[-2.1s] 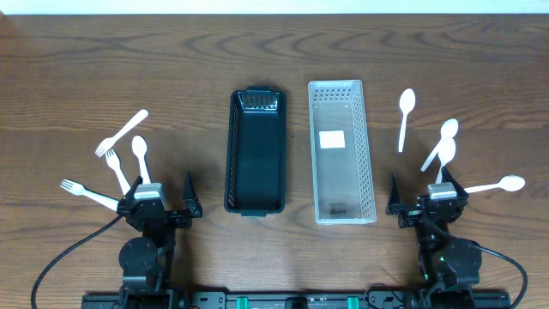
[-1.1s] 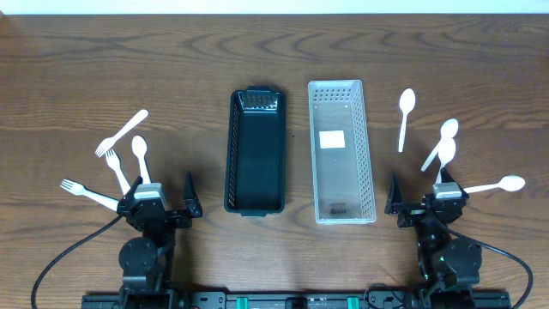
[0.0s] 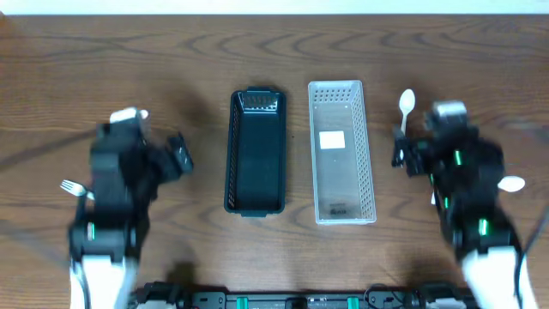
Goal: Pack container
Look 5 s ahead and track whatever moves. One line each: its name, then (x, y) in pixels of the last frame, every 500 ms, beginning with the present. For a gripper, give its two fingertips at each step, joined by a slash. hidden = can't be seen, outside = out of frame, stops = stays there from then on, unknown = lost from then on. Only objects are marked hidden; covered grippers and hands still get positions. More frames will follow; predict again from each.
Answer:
white perforated basket: (341, 152) (341, 152) (341, 152) (337, 153) (326, 156) (320, 157) stops
robot's left gripper: (135, 147)/(181, 135) (167, 151)/(186, 147) (189, 165)/(194, 164) (221, 168)/(222, 168) (231, 170)/(232, 170) (232, 170)/(232, 170) (186, 158)/(223, 155) (128, 152)/(174, 139) (122, 155)/(168, 140) stops
robot's right gripper: (393, 125)/(441, 118) (397, 121)/(402, 121) (382, 138)/(382, 138) (359, 141)/(359, 140) (352, 141)/(354, 141) (345, 141)/(349, 140) (371, 121)/(407, 119) (392, 69)/(435, 70) (398, 85)/(435, 90) (390, 113)/(420, 118) (404, 119)/(404, 119)

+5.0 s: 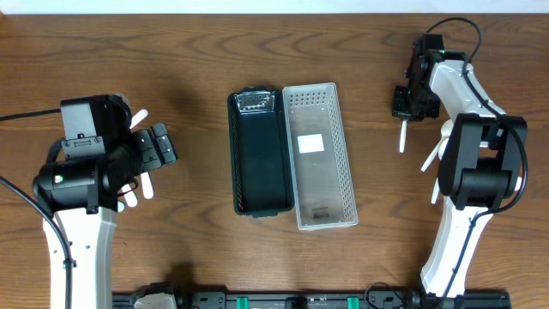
white plastic spoon: (405, 116) (393, 88) (349, 116) (308, 165) stops
white plastic spoon: (443, 166) (443, 166) (443, 166) (443, 166) (443, 166) (443, 166) (443, 166) (443, 166) (443, 166) (446, 166) (444, 147)
robot's right gripper: (404, 119)/(404, 119) (392, 84)/(392, 84) (324, 124)/(324, 124) (300, 155)/(314, 153) (378, 77)/(413, 82) (494, 109)/(539, 131) (447, 158)/(490, 180) (433, 154)/(466, 168) (436, 161)/(470, 173) (439, 166)/(459, 173) (447, 168)/(447, 168)

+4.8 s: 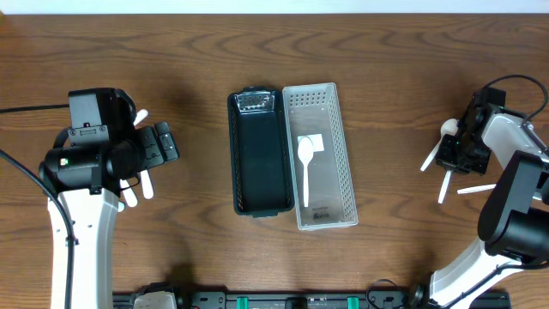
white plastic spoon: (449, 167) (436, 118) (323, 114) (317, 144) stops
white plastic spoon: (442, 142) (442, 142) (442, 142) (442, 142) (442, 142) (442, 142) (442, 142) (433, 137) (422, 131) (347, 94) (312, 155)
robot's right gripper: (450, 169)/(450, 169) (431, 112)/(431, 112) (318, 122)/(318, 122) (306, 132)/(324, 130) (445, 53)/(476, 70) (434, 124)/(459, 141) (421, 137)/(444, 154) (425, 143)/(429, 146) (414, 134)/(414, 134) (333, 109)/(334, 109) (307, 159)/(321, 157)

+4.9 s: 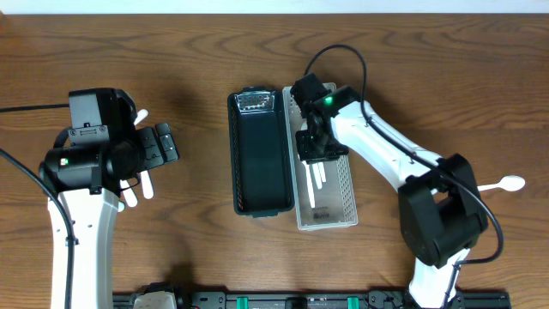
white plastic spoon: (312, 153) (312, 162) stops
white plastic spoon: (497, 185) (497, 185) (497, 185) (497, 185) (497, 185) (497, 185) (468, 143) (347, 112) (334, 136) (323, 155) (323, 155)
robot's left gripper: (125, 156)/(171, 142) (125, 156)/(171, 142) (125, 156)/(171, 142) (126, 158)/(171, 144) (126, 161)/(171, 147) (126, 161)/(171, 147) (126, 161)/(171, 147) (126, 161)/(171, 147) (126, 161)/(171, 147) (99, 162)/(143, 141) (42, 202)/(67, 158)
robot's right gripper: (309, 159)/(320, 158) (357, 81)/(374, 84) (531, 112)/(545, 143) (508, 162)/(518, 195) (493, 172)/(503, 200) (496, 185)/(497, 187) (463, 135)/(463, 136) (342, 114)/(344, 115) (312, 151)/(324, 149) (307, 114)/(333, 108) (383, 49)/(428, 52)

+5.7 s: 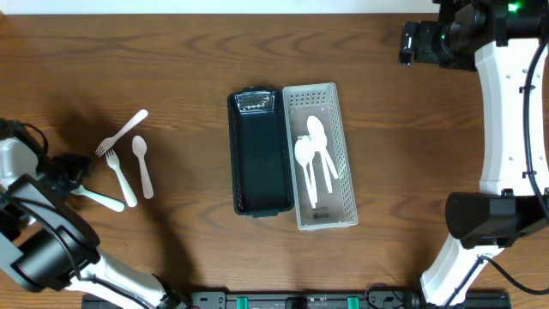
pale mint plastic fork: (92, 195) (92, 195) (92, 195) (104, 180) (119, 162) (134, 143) (179, 149) (224, 156) (260, 160) stops
robot's left gripper: (70, 214)/(89, 177) (74, 213)/(94, 179) (78, 208)/(94, 178) (83, 200)/(91, 187) (92, 197)/(94, 194) (131, 133)/(134, 131) (244, 121)/(247, 121) (255, 138)/(258, 138) (241, 145)/(262, 151) (145, 85)/(192, 90) (62, 141)/(103, 124)
robot's right gripper: (401, 53)/(448, 59) (402, 52)/(449, 59) (404, 52)/(450, 59) (408, 52)/(448, 59) (411, 49)/(451, 56) (475, 39)/(518, 57) (503, 49)/(546, 70) (501, 49)/(543, 70) (500, 49)/(543, 71) (498, 55)/(542, 75) (495, 63)/(539, 83)

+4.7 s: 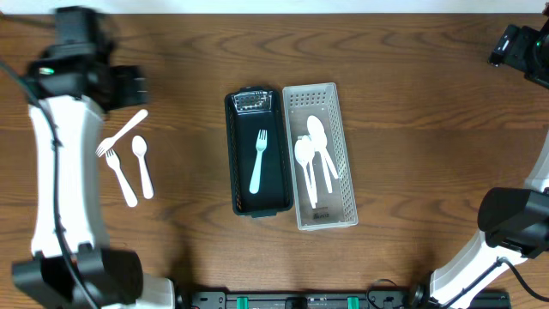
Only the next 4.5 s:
white plastic fork: (121, 177) (121, 177) (121, 177) (121, 177) (121, 177) (146, 148) (176, 112) (221, 107) (260, 139) (265, 156)
robot's left gripper: (76, 105)/(124, 95) (80, 151)/(116, 135) (98, 163)/(131, 145) (105, 164)/(134, 148) (105, 169)/(124, 157) (111, 166)/(117, 162) (121, 123)/(129, 120) (247, 90)/(255, 91) (257, 123)/(264, 123) (240, 125)/(261, 128)
robot's right gripper: (496, 58)/(541, 78) (494, 64)/(539, 85) (494, 66)/(538, 86) (493, 67)/(538, 88) (493, 68)/(537, 89) (493, 70)/(536, 91) (492, 71)/(536, 91) (491, 74)/(535, 95) stops

